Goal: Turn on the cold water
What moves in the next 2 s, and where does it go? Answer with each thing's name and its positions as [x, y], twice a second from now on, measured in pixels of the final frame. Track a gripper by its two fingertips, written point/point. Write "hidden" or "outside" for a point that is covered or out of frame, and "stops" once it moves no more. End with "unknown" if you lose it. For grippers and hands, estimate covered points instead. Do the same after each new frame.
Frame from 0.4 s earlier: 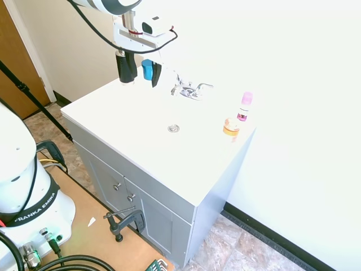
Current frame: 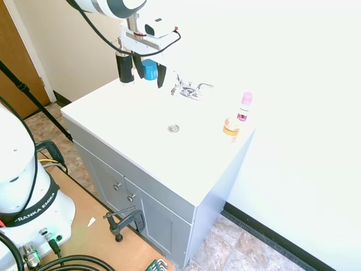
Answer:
gripper: [161, 82]/[145, 73] [208, 78]/[195, 71] [227, 79]/[214, 73] [225, 88]/[213, 82] [218, 91]/[206, 85]

